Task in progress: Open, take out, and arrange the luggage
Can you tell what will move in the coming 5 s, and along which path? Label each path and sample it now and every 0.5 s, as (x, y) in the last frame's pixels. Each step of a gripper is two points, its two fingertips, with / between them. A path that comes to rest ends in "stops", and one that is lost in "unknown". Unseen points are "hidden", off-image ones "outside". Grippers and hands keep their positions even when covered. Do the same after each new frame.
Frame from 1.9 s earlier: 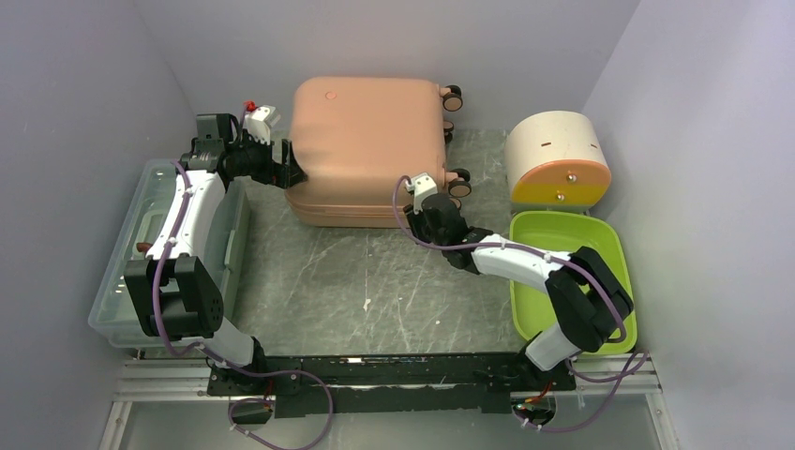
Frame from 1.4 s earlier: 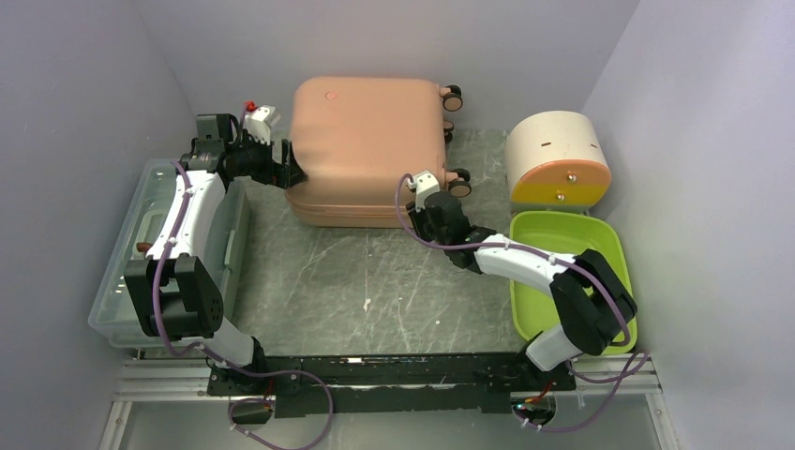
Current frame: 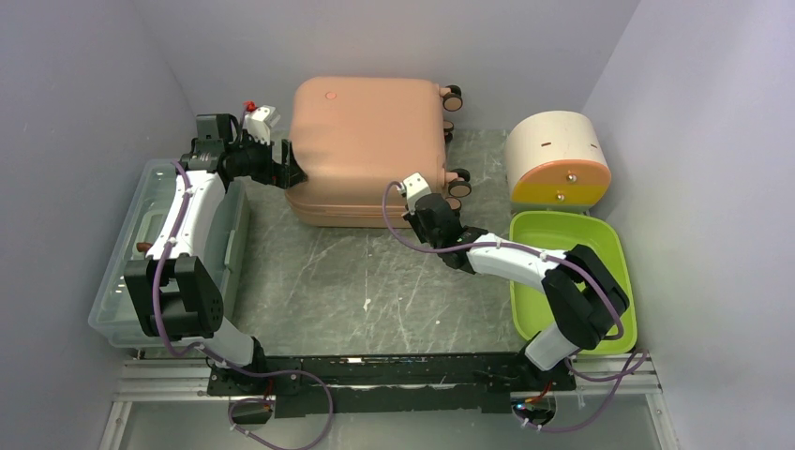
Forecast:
left gripper: (307, 178)/(287, 140) (314, 169)/(292, 132) (320, 161)/(297, 123) (359, 169)/(341, 132) (366, 169)/(349, 132) (348, 172)/(330, 134) (323, 175)/(306, 136) (298, 178)/(281, 139) (294, 184)/(275, 146) stops
right gripper: (406, 218)/(414, 214) (421, 211)/(428, 206) (436, 204)/(442, 199) (434, 213)/(439, 209) (434, 214)/(439, 209) (437, 208)/(446, 204) (441, 200)/(455, 197) (444, 192)/(464, 190) (444, 199)/(465, 198) (410, 229)/(432, 228) (403, 263)/(418, 245)

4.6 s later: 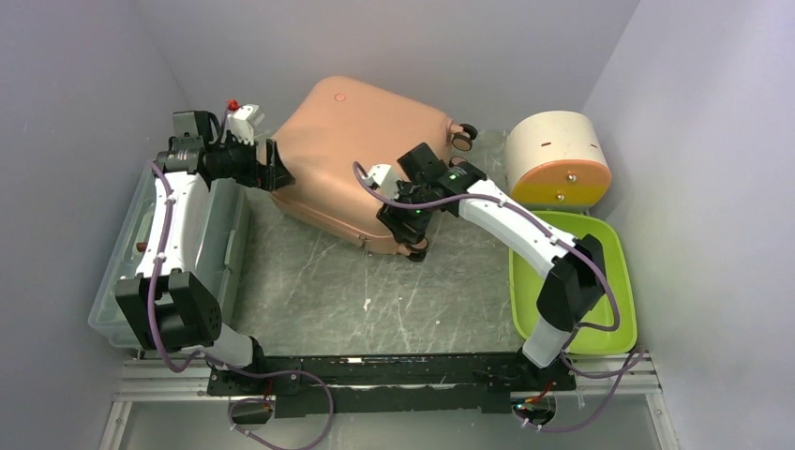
right gripper: (397, 239)/(420, 239) (405, 273)/(418, 247) (407, 286)/(412, 244) (398, 267)/(402, 223) (401, 258)/(404, 223) (405, 249)/(406, 223) (406, 247)/(406, 222) (405, 249)/(407, 224) (403, 247)/(405, 224) (397, 238)/(400, 220) (411, 230)/(413, 221)

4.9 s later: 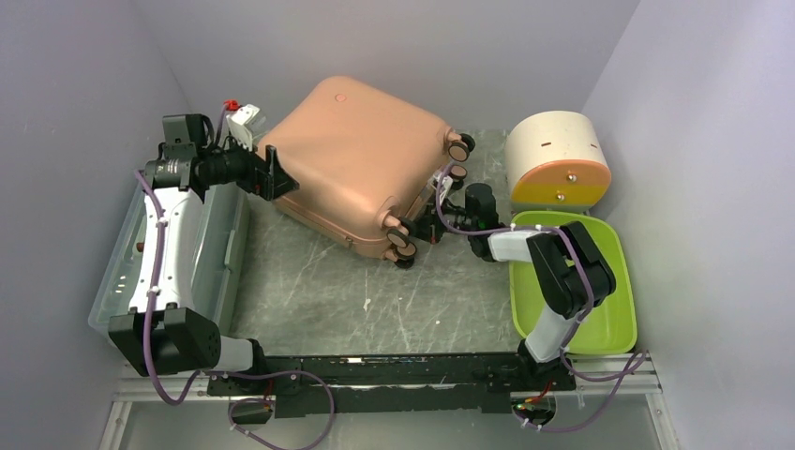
pink wheeled suitcase: (356, 165) (356, 165) (356, 165) (356, 165) (352, 166) (346, 168) (346, 171) (344, 172) stops
left gripper: (299, 185)/(271, 145) (339, 184)/(315, 143) (393, 226)/(396, 190) (411, 249)/(428, 218) (390, 257)/(408, 229) (364, 262)/(382, 238) (355, 264)/(371, 247) (344, 265)/(359, 251) (331, 264)/(345, 250) (319, 264)/(331, 250) (310, 264)/(321, 250)
right gripper: (410, 232)/(412, 223) (416, 214)/(421, 207) (437, 195)/(440, 185) (445, 187)/(448, 176) (445, 190)/(448, 179) (444, 198)/(448, 187) (440, 211)/(445, 198) (438, 219)/(443, 204) (438, 221)/(442, 203) (437, 224)/(441, 203) (432, 229)/(436, 205)

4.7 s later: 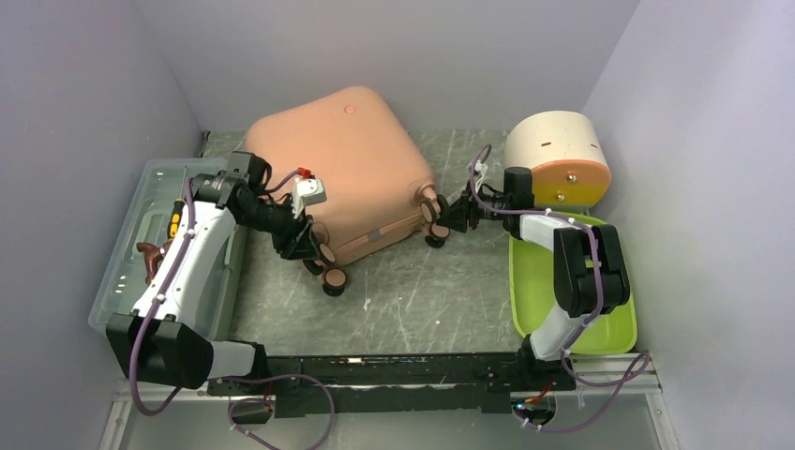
left gripper: (313, 264)/(324, 250) (308, 264)/(318, 251) (308, 264)/(318, 251) (309, 264)/(321, 257) (309, 265)/(323, 263) (308, 266)/(321, 261) (305, 264)/(316, 255) (303, 269)/(308, 251) (315, 273)/(317, 246) (352, 257)/(365, 241) (361, 272)/(379, 256)
right gripper: (437, 225)/(441, 203) (426, 232)/(431, 206) (424, 235)/(429, 206) (424, 234)/(429, 206) (424, 233)/(429, 206) (427, 231)/(431, 207) (431, 227)/(434, 208) (440, 219)/(444, 200) (455, 206)/(458, 184) stops

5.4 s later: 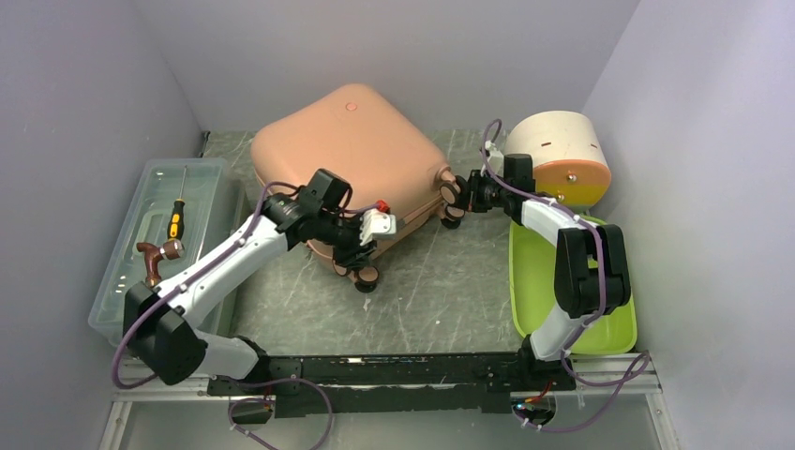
left gripper: (352, 270)/(370, 256) (330, 271)/(347, 256) (302, 280)/(322, 269) (273, 281)/(299, 272) (273, 251)/(299, 236) (282, 253)/(314, 241) (305, 253)/(334, 249) (319, 261)/(345, 259) (319, 269)/(343, 267) (301, 289)/(322, 290) (284, 287)/(307, 286)
right gripper: (453, 204)/(457, 184) (450, 203)/(452, 187) (449, 193)/(452, 179) (455, 187)/(457, 172) (462, 204)/(464, 189) (464, 218)/(467, 203) (463, 217)/(466, 202) (464, 215)/(467, 200) (465, 208)/(468, 196) (460, 195)/(465, 189) (450, 174)/(457, 173)

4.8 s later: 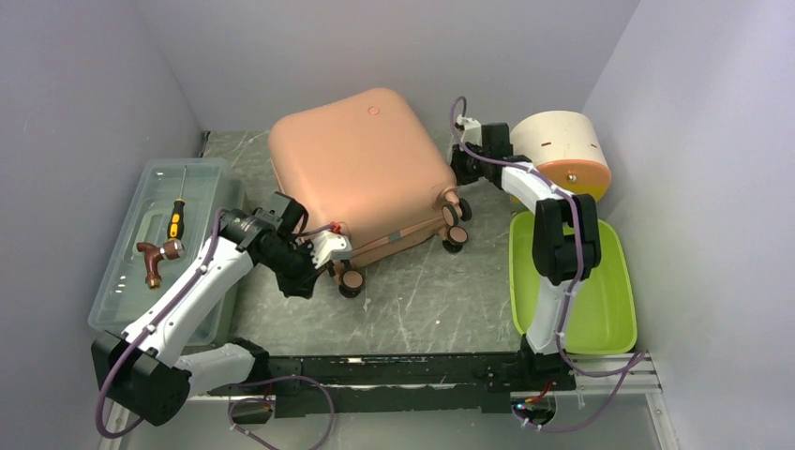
pink wheeled suitcase: (361, 177) (361, 177) (361, 177) (361, 177) (361, 177) (362, 177) (367, 185) (374, 200) (374, 213) (372, 223) (375, 231)
left gripper: (289, 297)/(311, 298) (273, 266)/(301, 258) (282, 178)/(303, 173) (296, 127)/(312, 122) (300, 101)/(315, 97) (305, 104)/(320, 101) (317, 115)/(332, 109) (335, 124)/(350, 118) (347, 133)/(362, 127) (357, 142)/(372, 136) (366, 148)/(381, 143)
right gripper: (455, 183)/(461, 179) (441, 156)/(450, 161) (428, 140)/(437, 147) (426, 137)/(436, 145) (425, 135)/(435, 144) (426, 137)/(435, 146) (433, 147)/(443, 156) (439, 166)/(448, 176) (441, 179)/(450, 190) (442, 170)/(451, 180) (443, 163)/(452, 174)

